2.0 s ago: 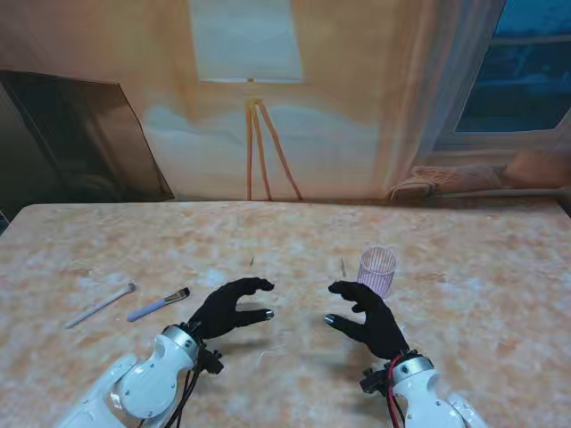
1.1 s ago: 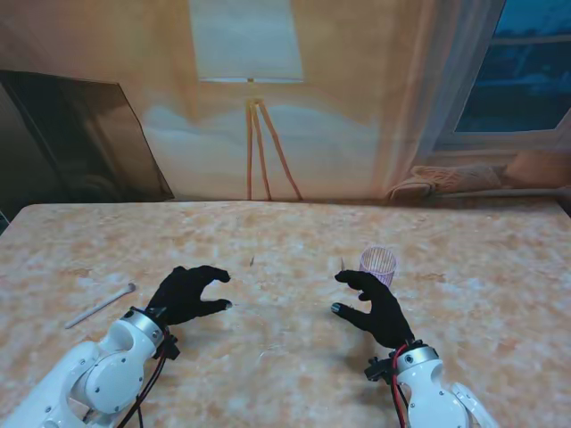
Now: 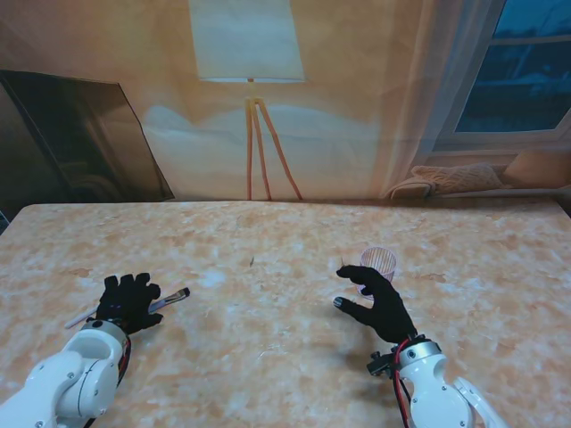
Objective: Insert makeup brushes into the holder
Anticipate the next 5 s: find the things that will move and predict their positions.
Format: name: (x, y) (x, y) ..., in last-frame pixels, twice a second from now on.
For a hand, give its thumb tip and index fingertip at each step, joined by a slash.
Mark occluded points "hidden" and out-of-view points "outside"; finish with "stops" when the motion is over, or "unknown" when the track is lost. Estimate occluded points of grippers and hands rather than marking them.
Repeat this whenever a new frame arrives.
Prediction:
purple-handled flat makeup brush: (159, 305) (159, 305) (160, 307) (163, 306) (164, 308) (165, 306) (171, 295) (191, 274) (233, 258) (278, 250) (305, 259)
left robot hand: (161, 317)/(159, 293) (154, 320)/(153, 298) (151, 317)/(154, 299) (153, 313)/(158, 297) (154, 314)/(159, 299) (155, 309)/(159, 297) (159, 298)/(164, 290) (176, 281)/(180, 273) (218, 267)/(221, 259) (264, 257)/(264, 250) (291, 265)/(290, 258)
right robot hand: (335, 301)/(337, 272) (334, 301)/(336, 273) (334, 301)/(336, 274) (332, 301)/(335, 275) (330, 300)/(332, 274) (329, 299)/(331, 274) (328, 299)/(330, 274) (326, 296)/(328, 272) (321, 285)/(323, 266) (318, 276)/(316, 264) (314, 263)/(318, 259)

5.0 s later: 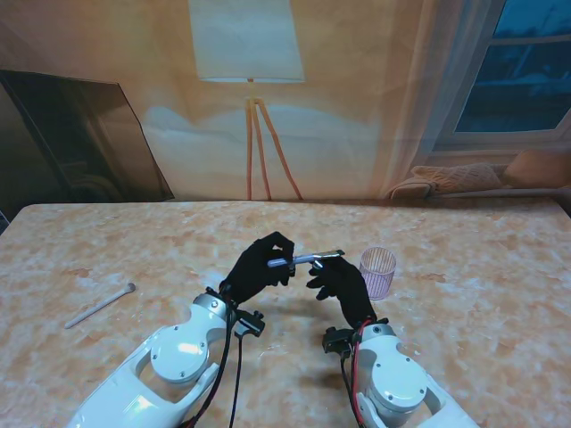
purple-handled flat makeup brush: (305, 259) (310, 264) (310, 270) (315, 273) (324, 271) (353, 255) (388, 239) (395, 239) (386, 243) (378, 266) (375, 274)
left robot hand: (291, 265)/(290, 258) (295, 272)/(295, 265) (298, 280)/(301, 271) (300, 282)/(301, 271) (295, 276)/(298, 257) (263, 277)/(262, 256) (247, 286)/(245, 265) stops
right robot hand: (314, 263)/(318, 259) (310, 264)/(308, 258) (307, 268)/(308, 260) (310, 273)/(313, 263) (319, 271)/(320, 261) (347, 257)/(348, 246) (382, 241)/(380, 231) (391, 240)/(387, 231) (383, 244)/(378, 235) (378, 242)/(373, 230) (370, 247)/(366, 230)

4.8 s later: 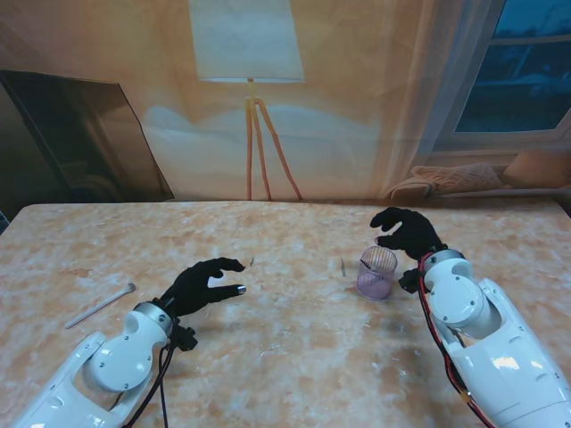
left robot hand: (245, 289)/(244, 268) (245, 286)/(244, 265) (245, 284)/(244, 262) (245, 285)/(244, 263) (214, 290)/(212, 264) (168, 296)/(163, 270) (126, 301)/(118, 277) (108, 306)/(100, 284) (107, 309)/(100, 288) (108, 307)/(103, 289) (110, 307)/(106, 289)
right robot hand: (377, 240)/(371, 225) (360, 258)/(357, 237) (344, 277)/(343, 250) (333, 294)/(333, 263) (332, 297)/(332, 267) (332, 296)/(332, 267) (333, 294)/(333, 267) stops

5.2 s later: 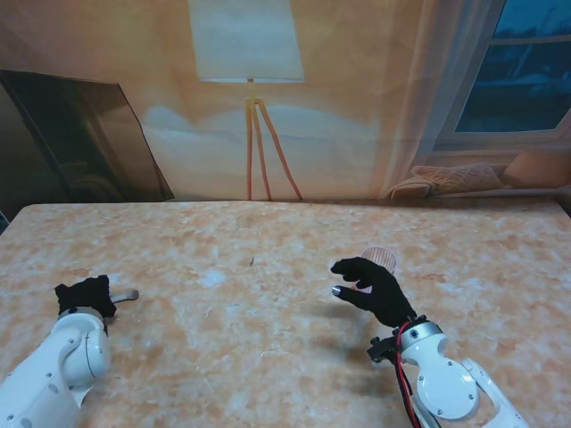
slim white makeup brush: (101, 301) (102, 300) (113, 285) (156, 265) (234, 260) (284, 260) (300, 268) (306, 275) (308, 278) (309, 280) (313, 278)
left robot hand: (111, 307)/(106, 288) (111, 303)/(104, 284) (118, 289)/(119, 274) (155, 271)/(158, 260) (235, 267)/(235, 256) (285, 267)/(284, 257) (301, 275)/(301, 263) (305, 281)/(307, 269) (306, 285)/(308, 272) (309, 291)/(312, 276) (311, 288)/(318, 261)
right robot hand: (333, 290)/(331, 269) (333, 287)/(330, 269) (332, 285)/(329, 267) (328, 279)/(326, 261) (320, 272)/(316, 260) (314, 267)/(310, 262) (313, 265)/(310, 260) (312, 268)/(313, 261) (312, 276)/(315, 266) (316, 279)/(318, 269) (321, 278)/(322, 269)

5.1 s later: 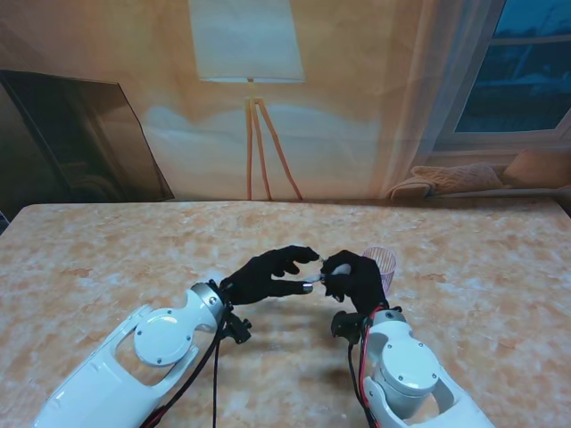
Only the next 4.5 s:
slim white makeup brush: (314, 278) (340, 264) (377, 239) (399, 234) (394, 251) (384, 266) stops
left robot hand: (311, 287)/(319, 258) (300, 304)/(311, 268) (296, 307)/(307, 273) (295, 307)/(304, 276) (295, 307)/(303, 278) (294, 309)/(303, 281) (293, 306)/(302, 278) (276, 296)/(281, 267) (254, 291)/(257, 261) (247, 297)/(249, 267)
right robot hand: (322, 278)/(323, 268) (352, 262)/(350, 252) (387, 237)/(383, 228) (406, 230)/(402, 221) (403, 241)/(396, 234) (393, 249)/(386, 240) (384, 242)/(385, 226) (364, 250)/(368, 217) (328, 287)/(330, 246) (314, 304)/(316, 263)

